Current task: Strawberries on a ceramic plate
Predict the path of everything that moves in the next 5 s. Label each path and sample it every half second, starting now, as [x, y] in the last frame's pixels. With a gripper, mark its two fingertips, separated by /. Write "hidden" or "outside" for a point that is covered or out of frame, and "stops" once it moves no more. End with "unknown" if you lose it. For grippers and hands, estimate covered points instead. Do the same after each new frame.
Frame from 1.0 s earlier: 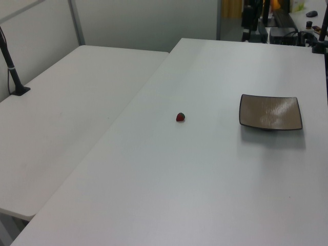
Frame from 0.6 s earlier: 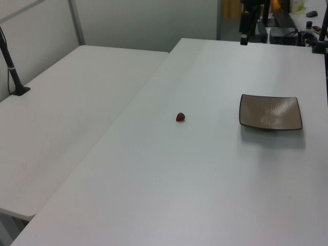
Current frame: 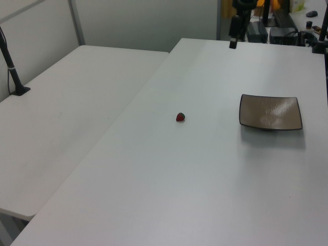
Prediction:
red strawberry: [180, 117] [180, 117] [180, 117] [180, 117] [180, 117] [180, 117] [180, 117] [180, 117] [180, 118] [181, 115] [184, 98]
gripper: [240, 40]/[233, 48] [221, 46]/[213, 54] [204, 63]/[194, 71] [194, 78]/[184, 87] [186, 94]/[177, 105] [184, 105]/[176, 117] [182, 108]/[175, 120] [181, 111]/[176, 121] [180, 115]/[177, 120] [179, 115]/[177, 119] [179, 96]/[177, 100]

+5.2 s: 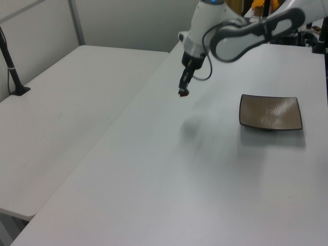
red strawberry: [184, 92] [209, 72] [241, 61] [255, 68] [263, 82] [266, 99] [266, 114] [267, 121] [270, 120] stops
gripper: [184, 90]/[182, 94] [207, 70]/[205, 74] [237, 60]/[238, 63] [252, 66]/[254, 69] [264, 82]/[266, 85] [263, 98]/[265, 102] [262, 112]/[264, 116] [261, 107]/[265, 116] [249, 76]/[252, 87] [251, 41]/[248, 50] [251, 34]/[245, 43]

